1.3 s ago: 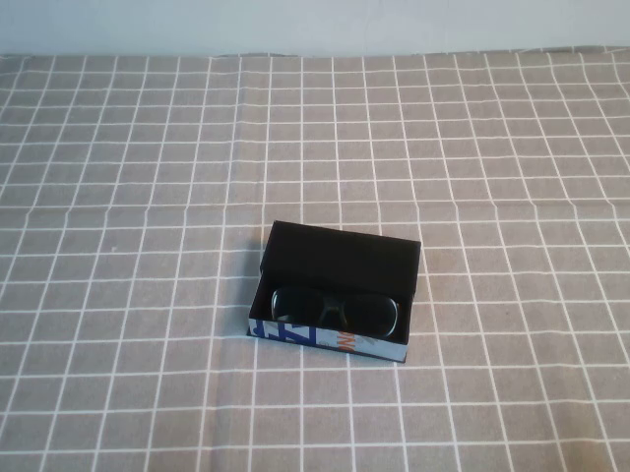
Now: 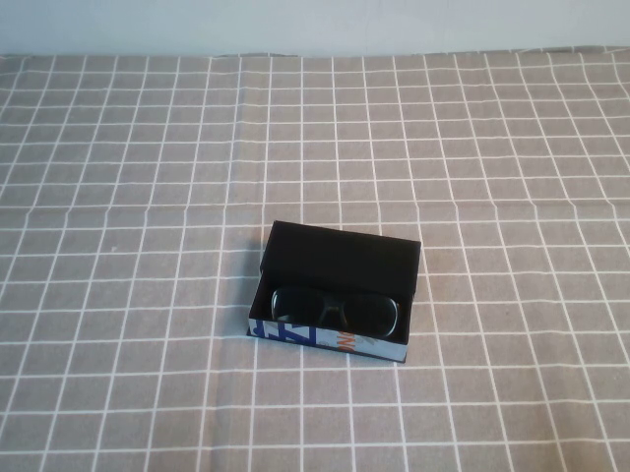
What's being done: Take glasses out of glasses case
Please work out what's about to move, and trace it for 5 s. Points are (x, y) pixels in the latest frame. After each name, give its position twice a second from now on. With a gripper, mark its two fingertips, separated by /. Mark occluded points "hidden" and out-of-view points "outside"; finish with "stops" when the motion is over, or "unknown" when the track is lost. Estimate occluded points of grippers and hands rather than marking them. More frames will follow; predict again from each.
black-framed glasses: (335, 311) (335, 311) (335, 311) (335, 311) (335, 311) (335, 311) (335, 311) (335, 311) (336, 306) (338, 295) (340, 283)
robot's right gripper: outside outside outside outside outside (518, 89)/(518, 89) (357, 256)/(358, 256) (338, 309)/(348, 279) (325, 319)/(335, 290) (321, 311)/(328, 292) (326, 310)/(328, 306)

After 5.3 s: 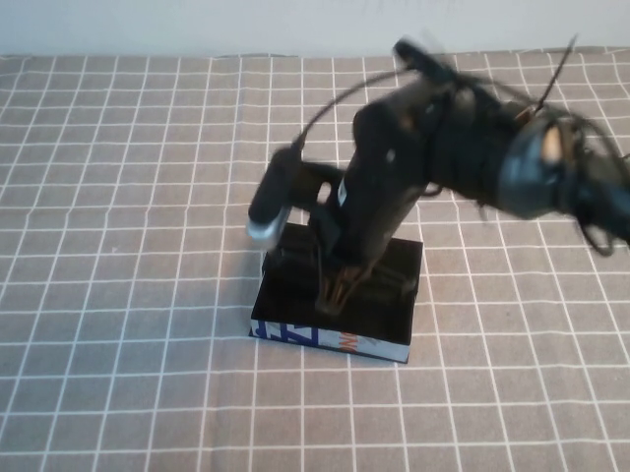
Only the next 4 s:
black-framed glasses: (342, 276) (424, 271) (507, 266) (499, 289) (489, 305) (480, 310) stops
robot's right gripper: (327, 276)/(328, 274) (414, 208)/(415, 206) (500, 253)/(501, 253) (491, 272)/(493, 272) (478, 292)/(491, 293) (513, 222)/(517, 222) (604, 114)/(604, 114) outside outside

